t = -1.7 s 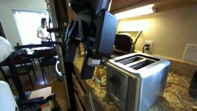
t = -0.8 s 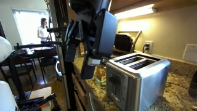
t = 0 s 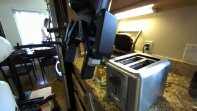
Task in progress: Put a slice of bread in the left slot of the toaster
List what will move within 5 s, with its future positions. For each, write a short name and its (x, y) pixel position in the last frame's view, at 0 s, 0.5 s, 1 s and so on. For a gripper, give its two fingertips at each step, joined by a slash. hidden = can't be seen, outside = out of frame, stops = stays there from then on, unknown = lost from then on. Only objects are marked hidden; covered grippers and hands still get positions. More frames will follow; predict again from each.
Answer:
gripper: (86, 78)/(70, 63) (86, 78)/(70, 63) (85, 79)/(69, 64) (79, 76)/(65, 64) (73, 71)/(59, 62) (72, 70)/(57, 63) (73, 66)/(58, 61) (74, 62)/(59, 58) (77, 59)/(63, 56) (79, 58)/(66, 55) (78, 58)/(66, 55)

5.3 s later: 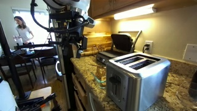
gripper: (78, 58)/(66, 55) (77, 58)/(65, 55) (78, 56)/(67, 54) (80, 57)/(69, 54) (80, 57)/(69, 54) (81, 58)/(70, 55) (84, 59)/(73, 57) (85, 61)/(75, 58) (87, 61)/(76, 58) (89, 62)/(79, 59) (90, 63)/(81, 60)

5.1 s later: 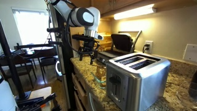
gripper: (91, 64)/(81, 61) (93, 64)/(84, 61) (95, 64)/(86, 61) (97, 66)/(88, 62) (99, 67)/(90, 63) (101, 68)/(92, 64) (102, 69)/(93, 65) (103, 69)/(94, 65) (102, 69)/(95, 66) (100, 69)/(97, 67) (100, 69)/(98, 68)

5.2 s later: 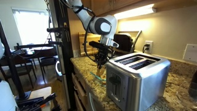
slice of bread: (101, 71) (101, 70) (101, 64) (101, 62) (100, 59) (100, 57) (100, 55) (101, 53) (102, 52) (105, 50) (107, 48)
gripper: (100, 69)/(98, 68) (100, 67)/(98, 66) (100, 62)/(99, 61) (99, 59)/(98, 58) (99, 56)/(98, 55) (99, 54)/(98, 53) (99, 52)/(98, 52) (100, 50)/(99, 49) (102, 49)/(100, 48) (104, 48)/(103, 48) (106, 45)/(104, 44)

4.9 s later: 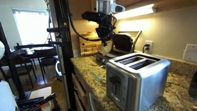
slice of bread: (106, 49) (109, 47) (112, 46) (114, 45) (117, 45) (120, 45) (123, 45) (125, 46) (127, 46) (128, 48) (130, 50)
gripper: (105, 46)/(104, 45) (106, 44)/(105, 43) (110, 43)/(109, 42) (113, 43)/(111, 42) (115, 43)/(114, 42) (118, 42)/(116, 42) (121, 42)/(119, 42) (124, 43)/(122, 42) (124, 43)/(122, 42) (126, 45)/(124, 44) (127, 47)/(125, 46)

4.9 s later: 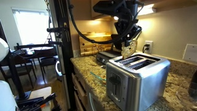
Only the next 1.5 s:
slice of bread: (129, 49) (131, 54) (131, 61) (131, 61)
gripper: (127, 46)/(125, 45) (129, 49)/(127, 48) (131, 51)/(126, 48) (131, 51)/(126, 48)

